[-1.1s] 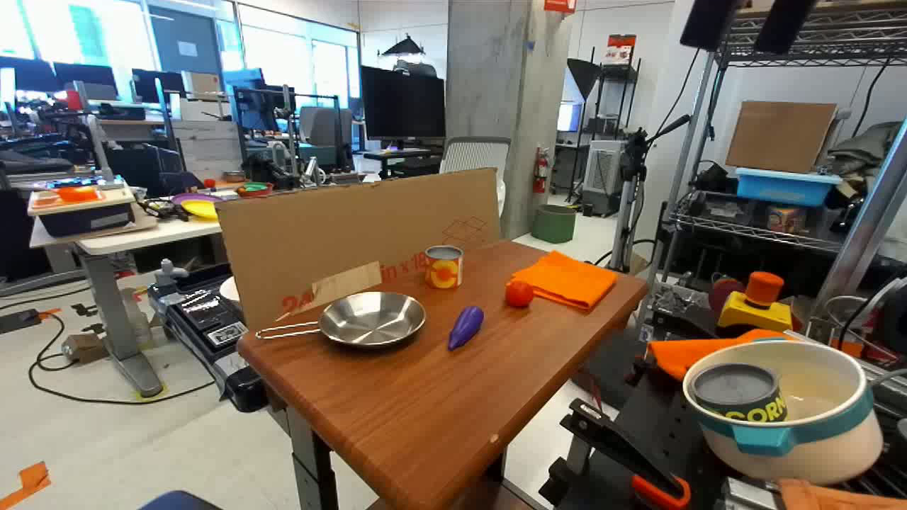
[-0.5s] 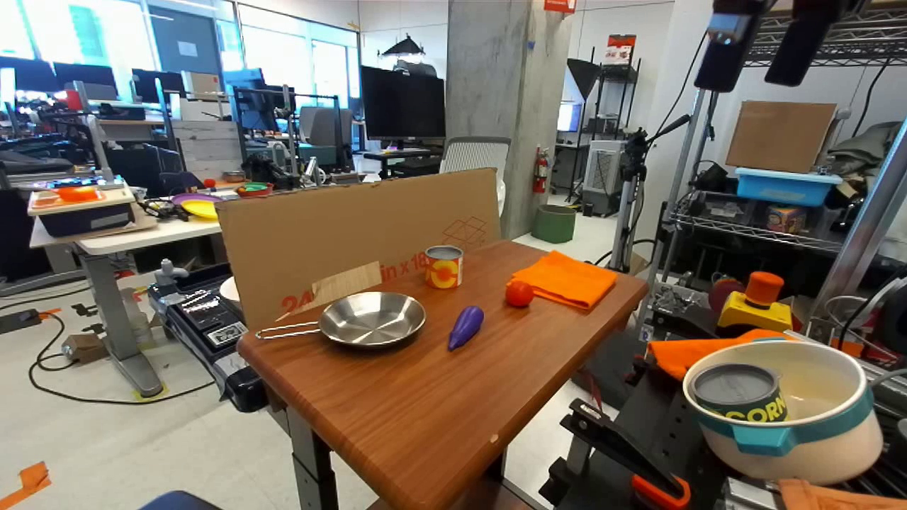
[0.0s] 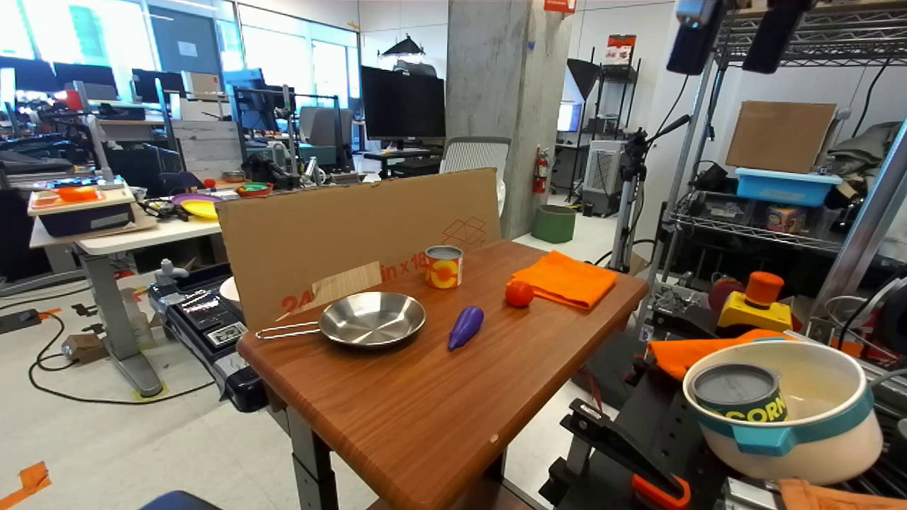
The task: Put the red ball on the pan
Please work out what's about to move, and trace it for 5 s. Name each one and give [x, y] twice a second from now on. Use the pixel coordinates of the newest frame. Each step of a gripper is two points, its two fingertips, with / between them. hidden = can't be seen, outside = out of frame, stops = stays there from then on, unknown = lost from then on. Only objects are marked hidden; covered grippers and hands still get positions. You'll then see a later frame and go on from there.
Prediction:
red ball: [519, 293] [519, 293] [519, 293] [519, 293] [519, 293] [511, 287] [484, 268] [432, 234] [405, 261] [386, 296] [388, 311]
gripper: [754, 74]/[684, 74] [668, 139]/[601, 147] [604, 189]/[546, 200] [554, 240]/[504, 254] [546, 279]/[501, 297] [526, 297]/[503, 308] [508, 270]/[485, 282] [447, 238]/[420, 250] [420, 265]/[392, 279] [402, 295]/[376, 311] [403, 313]/[378, 330]

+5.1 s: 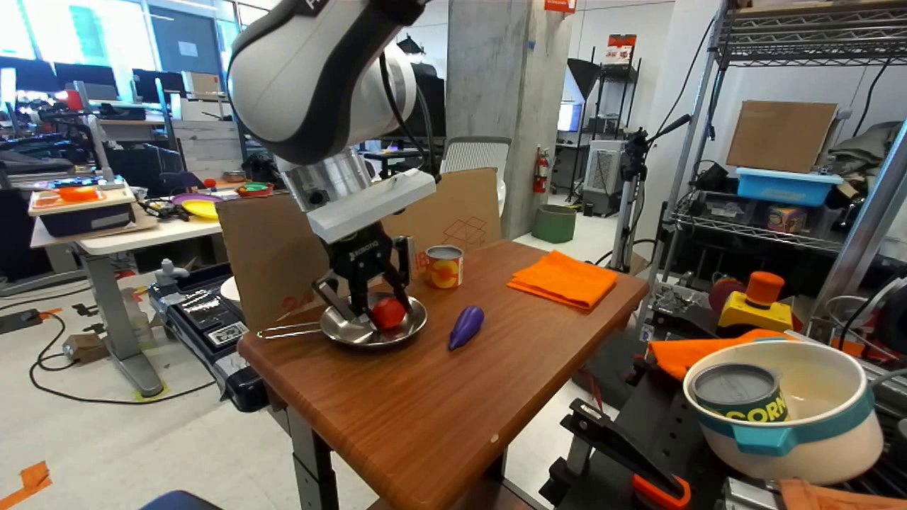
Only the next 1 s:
gripper: [405, 312]/[379, 330] [417, 285]/[368, 320] [440, 241]/[383, 272]

